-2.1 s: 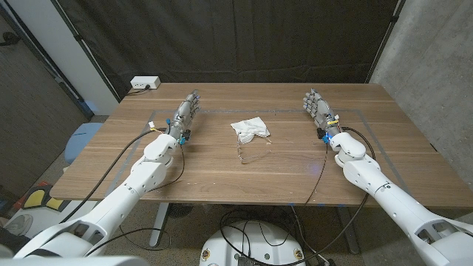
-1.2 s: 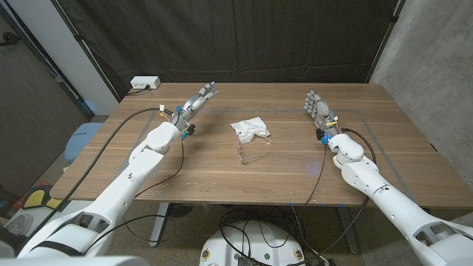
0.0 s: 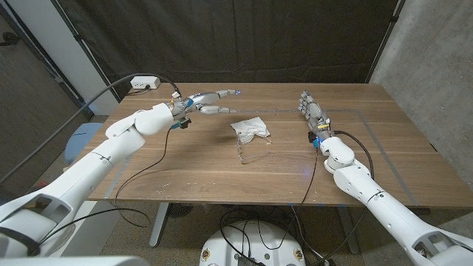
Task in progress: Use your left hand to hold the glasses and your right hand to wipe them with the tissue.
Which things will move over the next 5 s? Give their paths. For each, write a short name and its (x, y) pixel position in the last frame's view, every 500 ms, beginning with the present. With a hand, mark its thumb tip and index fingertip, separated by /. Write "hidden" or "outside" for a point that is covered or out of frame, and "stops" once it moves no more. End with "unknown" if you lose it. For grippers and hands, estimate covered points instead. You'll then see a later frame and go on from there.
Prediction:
left robot hand: (236, 111)/(240, 92) (231, 122)/(244, 103) (227, 132)/(248, 115) (221, 136)/(245, 124) (221, 136)/(244, 128) (222, 139)/(244, 134) (225, 144)/(244, 139) (227, 146)/(242, 143) (229, 147)/(240, 146) (232, 148)/(237, 147) (234, 146)/(237, 146)
right robot hand: (300, 108)/(305, 92) (297, 110)/(302, 93) (295, 112)/(299, 95) (296, 114)/(299, 99) (297, 117)/(301, 101) stops

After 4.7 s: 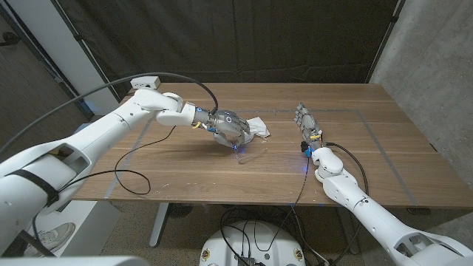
clear-framed glasses: (248, 149) (248, 146) (254, 135) (256, 120) (254, 100) (245, 85) (234, 74) (222, 69) (210, 68) (200, 69) (192, 71)
left robot hand: (234, 148)/(236, 147) (235, 146)/(237, 146) (241, 134)/(244, 134) (241, 122)/(245, 121) (238, 108)/(242, 106) (231, 95)/(236, 92) (222, 87)/(227, 82) (213, 83)/(216, 78) (205, 81)/(206, 76) (197, 81)/(197, 76) (189, 82)/(189, 78)
right robot hand: (295, 119)/(300, 103) (295, 119)/(300, 103) (295, 119)/(300, 103) (295, 118)/(299, 103) (293, 116)/(296, 101) (287, 114)/(285, 100) (277, 109)/(271, 99) (259, 106)/(259, 97) (245, 107)/(250, 99) (238, 115)/(242, 103) (232, 122)/(236, 108)

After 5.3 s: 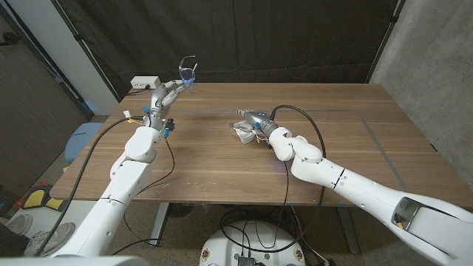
clear-framed glasses: (188, 74) (182, 79) (181, 80) (182, 79) (184, 79) (188, 79) (194, 81) (205, 86) (217, 91) (226, 97) (230, 101)
white tissue: (251, 129) (251, 129) (251, 129) (251, 129) (251, 130) (249, 127) (248, 118) (251, 110) (251, 104) (248, 104) (245, 105)
left robot hand: (185, 86)/(185, 81) (180, 90)/(180, 86) (180, 90)/(180, 86) (181, 90)/(181, 85) (182, 90)/(183, 85) (185, 90)/(186, 86) (191, 92)/(192, 88) (201, 94)/(202, 91) (211, 94)/(215, 93) (219, 97)/(223, 97) (224, 100)/(228, 100)
right robot hand: (230, 125)/(236, 112) (234, 130)/(241, 117) (237, 130)/(243, 120) (241, 129)/(244, 122) (243, 128)/(245, 122) (243, 122)/(246, 117) (244, 109)/(249, 106) (249, 99)/(255, 98) (251, 92)/(257, 92) (248, 92)/(255, 92) (245, 92)/(251, 93)

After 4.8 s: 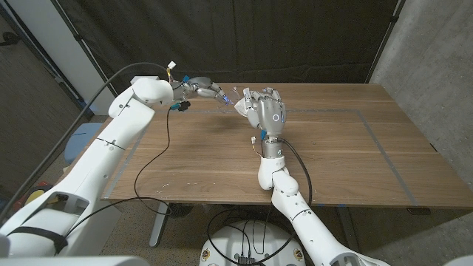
white tissue: (246, 105) (243, 106) (238, 105) (234, 106) (230, 107) (226, 108) (227, 107) (228, 106) (233, 103) stops
left robot hand: (222, 99)/(226, 99) (226, 102)/(230, 101) (228, 103)/(233, 102) stops
right robot hand: (246, 92)/(253, 92) (242, 93)/(248, 93) (237, 95)/(243, 93) (233, 94)/(239, 94) (229, 94)/(235, 94) (225, 94)/(231, 95) (225, 93)/(232, 94) (225, 93)/(232, 94) (230, 94)/(236, 93) stops

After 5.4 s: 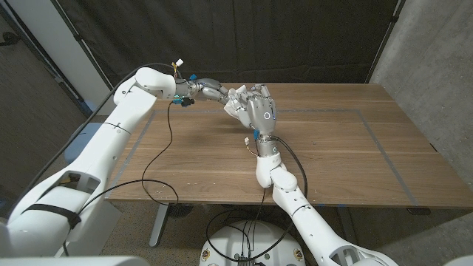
clear-framed glasses: hidden hidden (231, 106) (227, 108) (222, 111) (219, 115) (216, 119) (214, 125) (214, 126) stops
white tissue: (236, 100) (236, 101) (248, 96) (257, 98) (260, 105) (261, 114) (262, 122) (262, 127) (262, 129) (265, 134) (264, 135)
left robot hand: (228, 103)/(233, 103) (228, 103)/(233, 103) (225, 105)/(229, 106) (218, 106)/(222, 107) (213, 109)/(217, 109) (209, 113)/(213, 112) (207, 119)/(211, 117) (205, 125)/(209, 123) (204, 127)/(208, 126) (205, 129)/(210, 123) (212, 122)/(214, 108)
right robot hand: (231, 94)/(239, 92) (233, 92)/(240, 91) (248, 83)/(255, 84) (256, 83)/(264, 86) (258, 91)/(265, 92) (257, 102)/(264, 102) (258, 114)/(264, 112) (256, 120)/(262, 118) (256, 123)/(262, 120) (257, 127)/(262, 120) (252, 124)/(260, 115)

